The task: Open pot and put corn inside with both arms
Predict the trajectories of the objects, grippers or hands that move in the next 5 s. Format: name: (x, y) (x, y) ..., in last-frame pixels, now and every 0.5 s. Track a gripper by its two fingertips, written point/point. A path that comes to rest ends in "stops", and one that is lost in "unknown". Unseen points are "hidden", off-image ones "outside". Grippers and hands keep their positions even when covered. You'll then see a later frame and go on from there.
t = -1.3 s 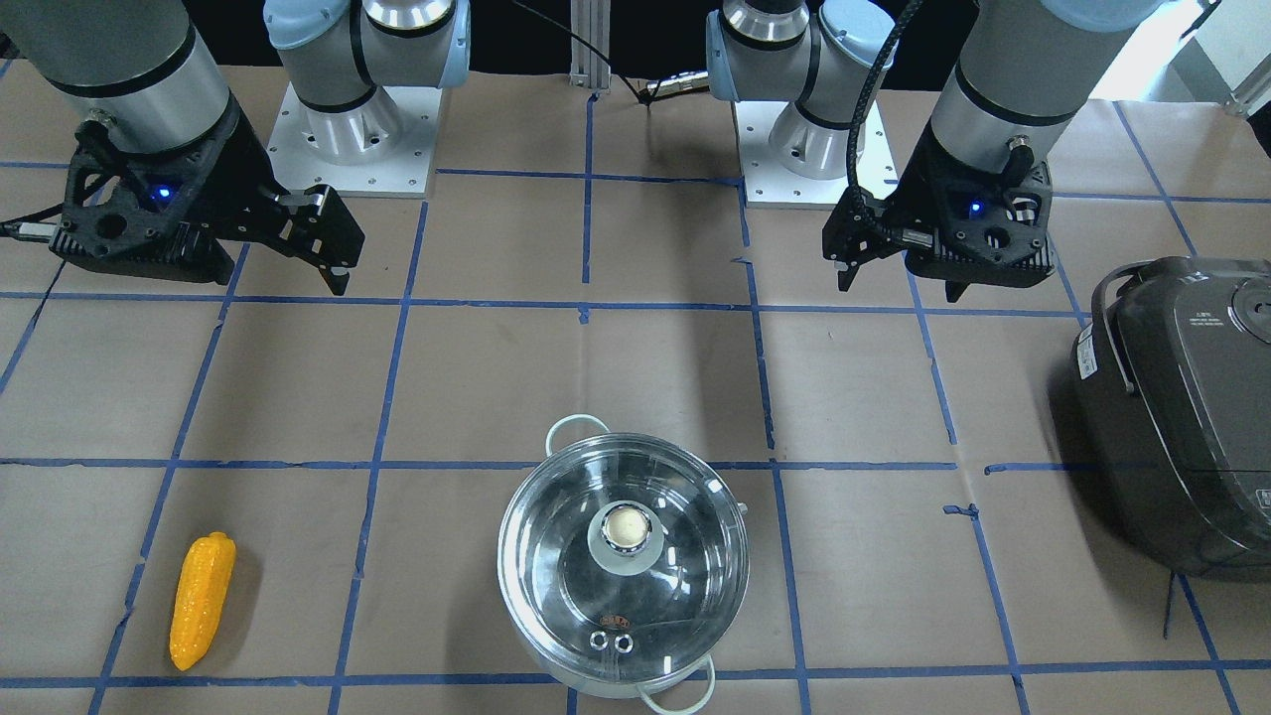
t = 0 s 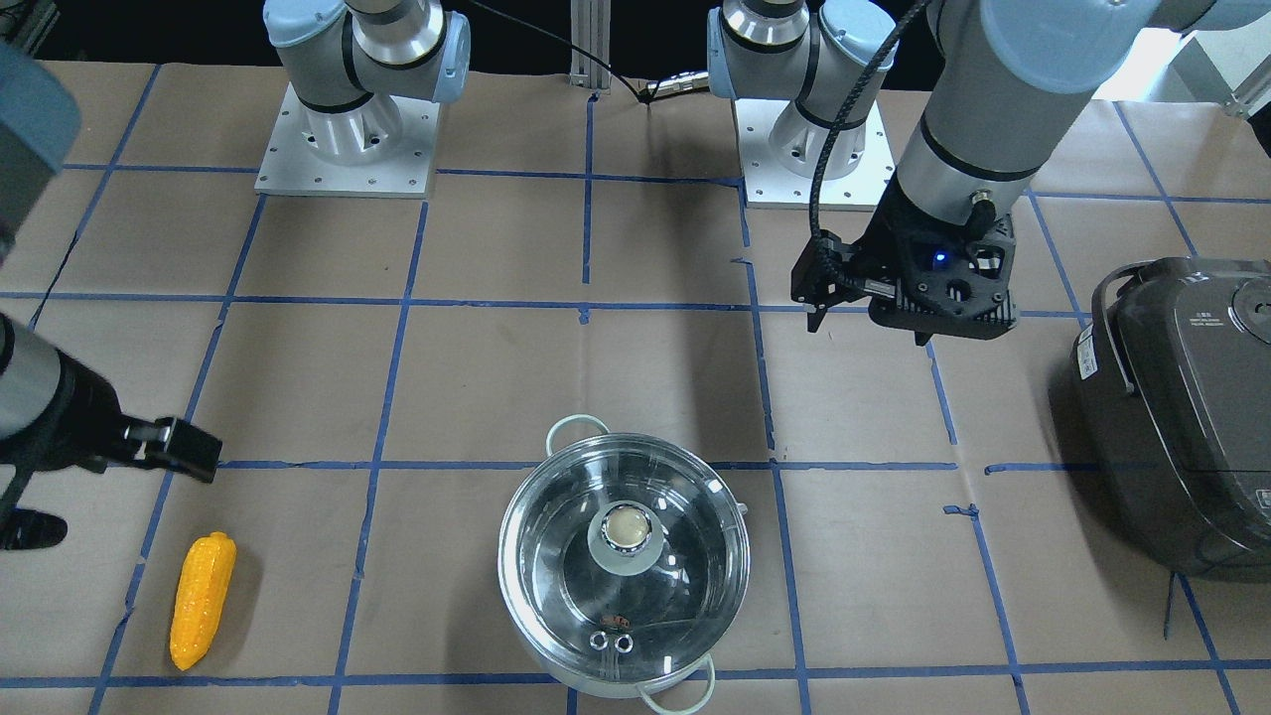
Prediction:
yellow corn cob: (201, 600) (201, 600) (199, 601) (195, 605) (172, 507) (147, 398) (143, 370) (148, 384) (181, 407) (381, 491) (581, 575)
glass pot lid: (624, 558) (624, 558) (624, 558) (624, 558) (624, 558) (624, 558) (638, 545) (659, 525) (695, 510) (819, 522) (944, 533)
robot's left gripper: (907, 341)/(810, 329) (776, 443)/(676, 429) (690, 494)/(592, 481) (680, 508)/(585, 496) (676, 518)/(583, 507) (675, 523)/(583, 513) (662, 530)/(592, 521) (654, 522)/(604, 516) (734, 460)/(678, 454) (933, 454)/(877, 448) (997, 502)/(947, 498)
robot's right gripper: (213, 471)/(114, 462) (233, 587)/(146, 588) (263, 580)/(190, 580) (235, 587)/(197, 587) (185, 504)/(141, 504) (184, 348)/(134, 348) (199, 339)/(150, 340) (197, 340)/(148, 340) (227, 384)/(176, 385) (453, 479)/(404, 482) (615, 547)/(572, 548)

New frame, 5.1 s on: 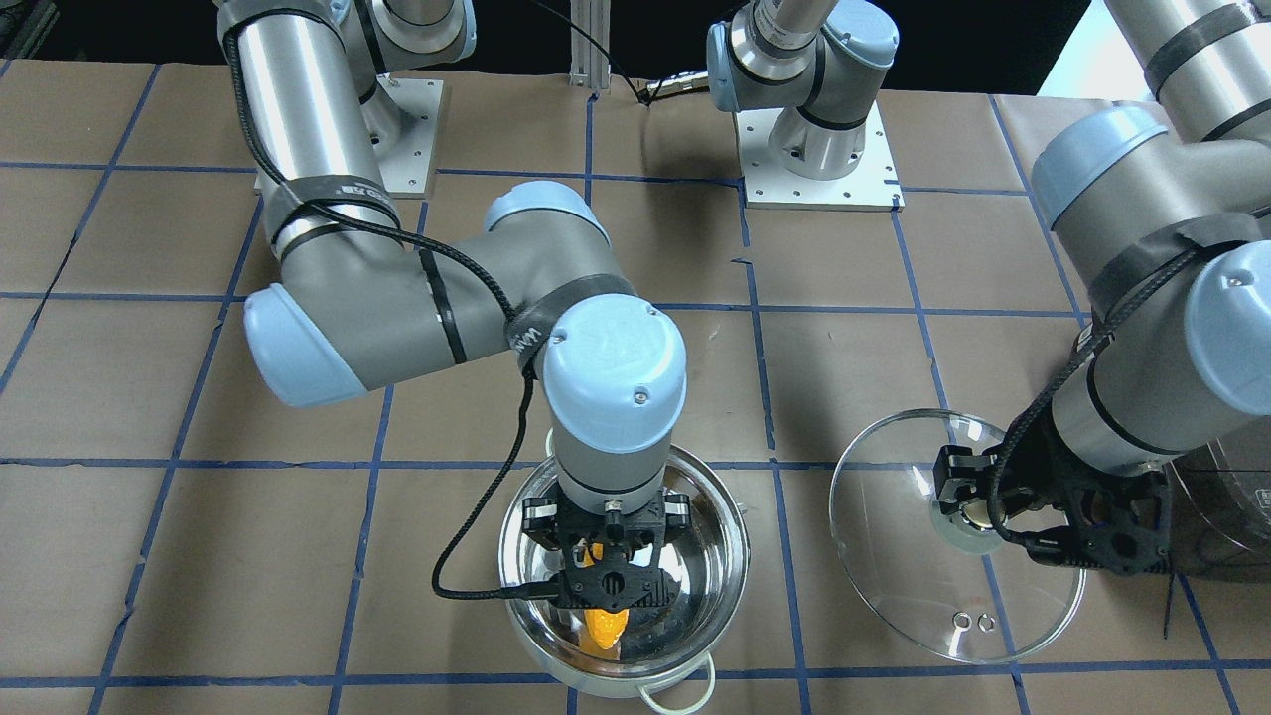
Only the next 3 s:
glass pot lid: (957, 534) (931, 555) (911, 570) (902, 572) (894, 574) stops
robot's left gripper: (994, 507)/(944, 503) (962, 541)/(917, 538) (936, 549)/(893, 546) (923, 550)/(883, 547) (941, 560)/(874, 556) (975, 477)/(888, 473) (975, 335)/(882, 328)
robot's right gripper: (622, 549)/(580, 550) (643, 560)/(606, 562) (651, 550)/(590, 555) (633, 476)/(539, 480) (475, 352)/(375, 344) (417, 304)/(320, 294) (398, 294)/(294, 294)

